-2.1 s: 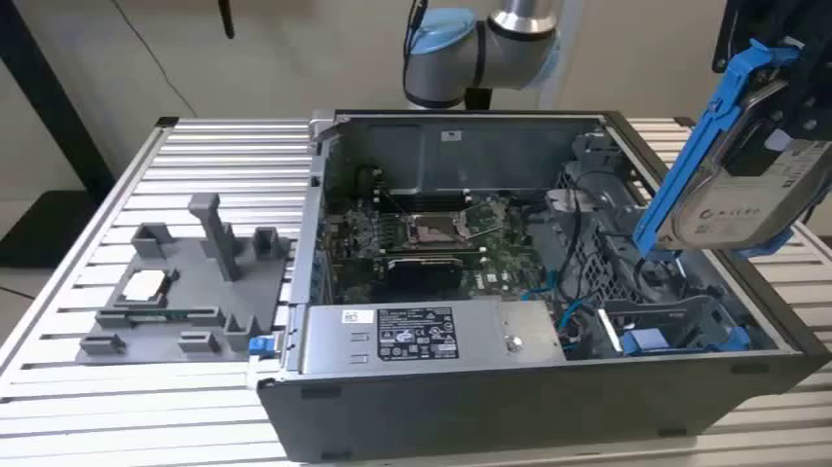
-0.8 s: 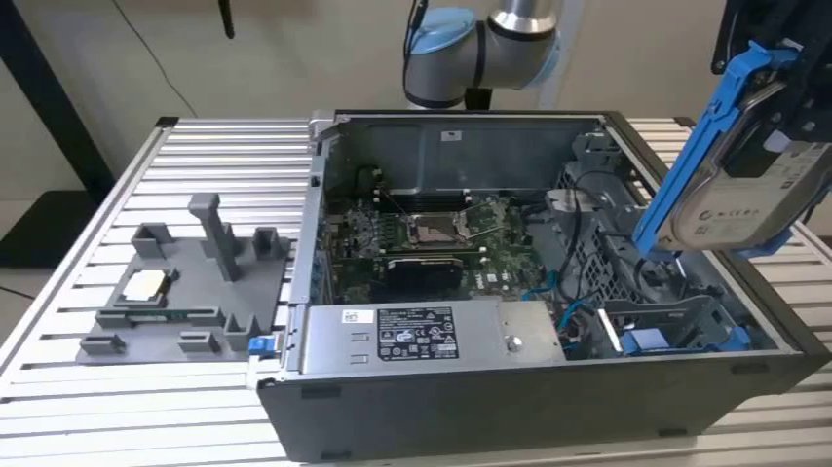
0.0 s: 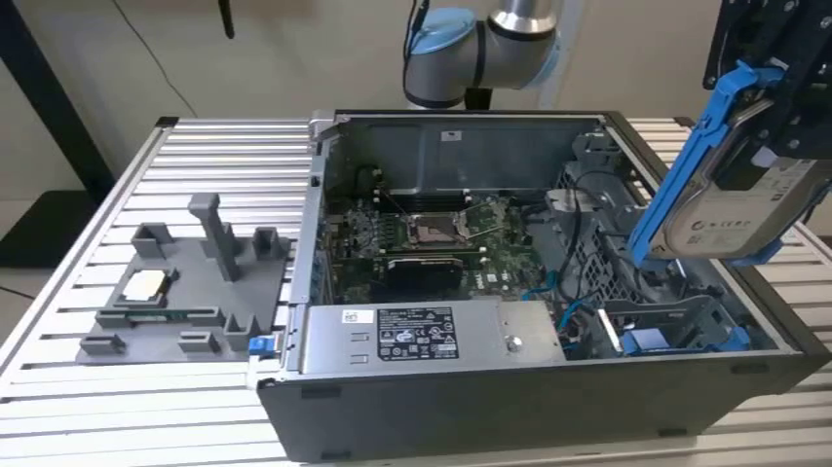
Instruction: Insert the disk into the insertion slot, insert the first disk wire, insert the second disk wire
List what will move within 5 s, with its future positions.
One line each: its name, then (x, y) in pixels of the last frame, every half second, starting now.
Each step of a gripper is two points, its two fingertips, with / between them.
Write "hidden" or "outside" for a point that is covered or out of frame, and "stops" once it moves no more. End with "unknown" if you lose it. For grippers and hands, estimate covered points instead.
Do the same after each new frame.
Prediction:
hard disk in blue caddy: (753, 174) (746, 184) (740, 194) (736, 203) (731, 212) (727, 222) (723, 232) (720, 241) (717, 247) (714, 253) (713, 255)
gripper: (710, 164)/(730, 184) (704, 172)/(723, 192) (698, 181)/(716, 202) (694, 192)/(711, 212) (691, 202)/(708, 223) (688, 211)/(705, 232) (685, 220)/(702, 242) (684, 228)/(700, 250) (683, 236)/(700, 258) (681, 242)/(698, 263) (680, 245)/(697, 267)

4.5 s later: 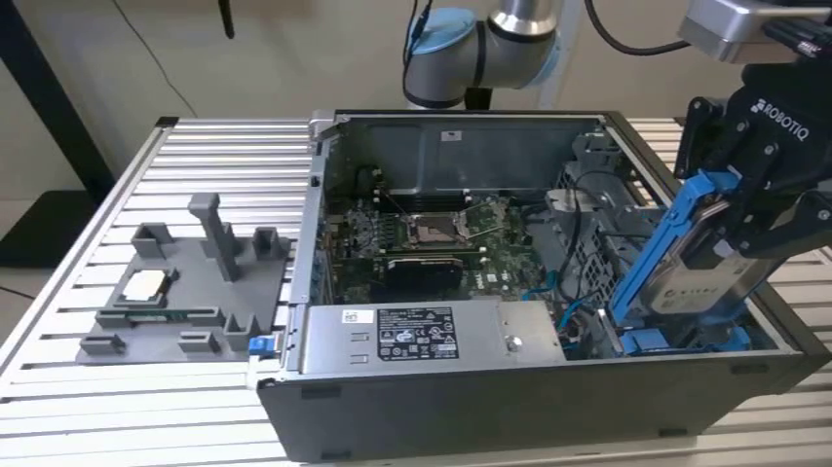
hard disk in blue caddy: (714, 253) (713, 255) (712, 257) (709, 260) (706, 263) (702, 270) (699, 276) (696, 281) (695, 282) (693, 285) (680, 302)
gripper: (681, 242)/(698, 263) (680, 245)/(697, 267) (679, 245)/(695, 266) (676, 246)/(692, 267) (674, 249)/(689, 270) (668, 256)/(683, 278) (663, 264)/(677, 285) (659, 269)/(673, 290) stops

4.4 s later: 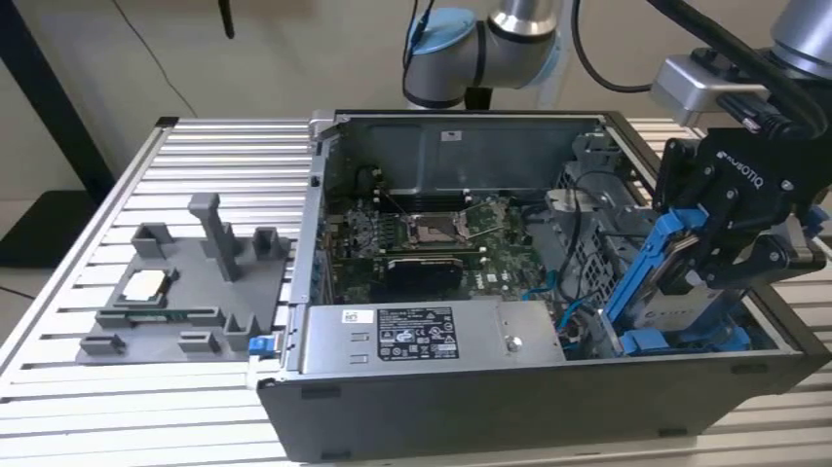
hard disk in blue caddy: (695, 282) (682, 299) (669, 316) (656, 333) (643, 350) stops
gripper: (658, 269)/(672, 290) (656, 265)/(675, 294) (656, 263)/(676, 293) (658, 261)/(677, 290) (657, 257)/(677, 286) (659, 252)/(679, 280) (662, 244)/(682, 271) (665, 237)/(684, 264) (661, 233)/(680, 259) stops

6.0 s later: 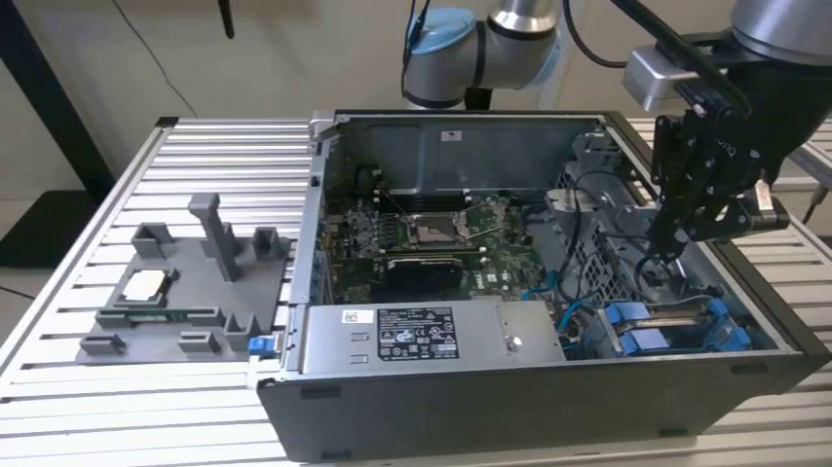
gripper: (659, 236)/(667, 249) (661, 239)/(665, 247) (660, 240)/(665, 247) (660, 245)/(665, 252) (662, 252)/(667, 259) (666, 260)/(671, 268) (673, 270)/(678, 278) (680, 276)/(685, 284) (684, 280)/(689, 288) (692, 282)/(697, 290) (695, 285)/(700, 293)

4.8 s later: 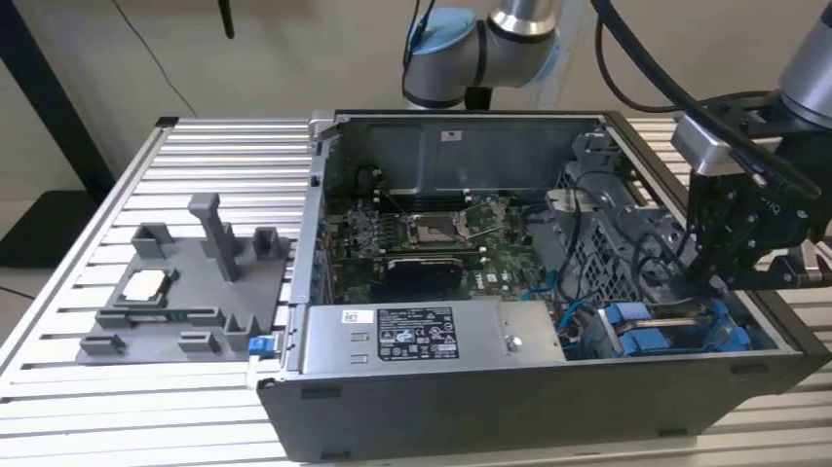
gripper: (695, 284)/(701, 292) (693, 288)/(699, 296) (693, 290)/(699, 298) (693, 291)/(698, 299) (691, 292)/(696, 300) (692, 293)/(698, 301) (693, 295)/(698, 302) (692, 296)/(697, 304) stops

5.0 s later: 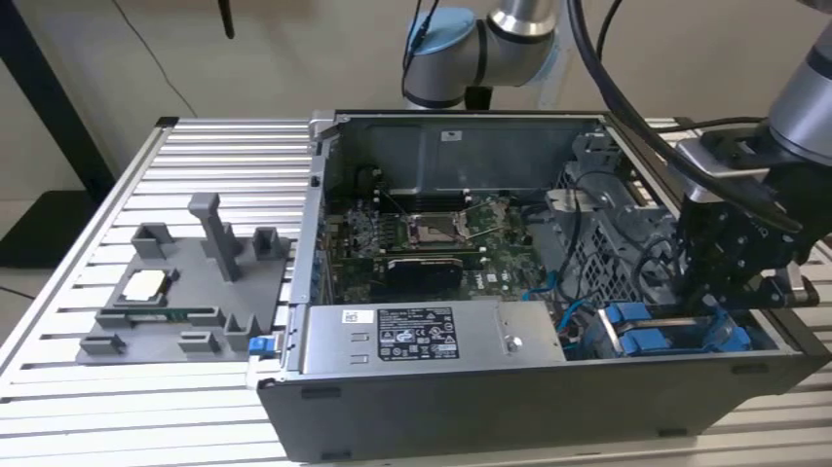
gripper: (687, 299)/(694, 310) (693, 288)/(703, 302) (706, 272)/(716, 287) (716, 258)/(728, 273) (720, 257)/(732, 272) (735, 255)/(747, 269) (738, 245)/(750, 259) (732, 232)/(744, 246) (726, 224)/(737, 237) stops

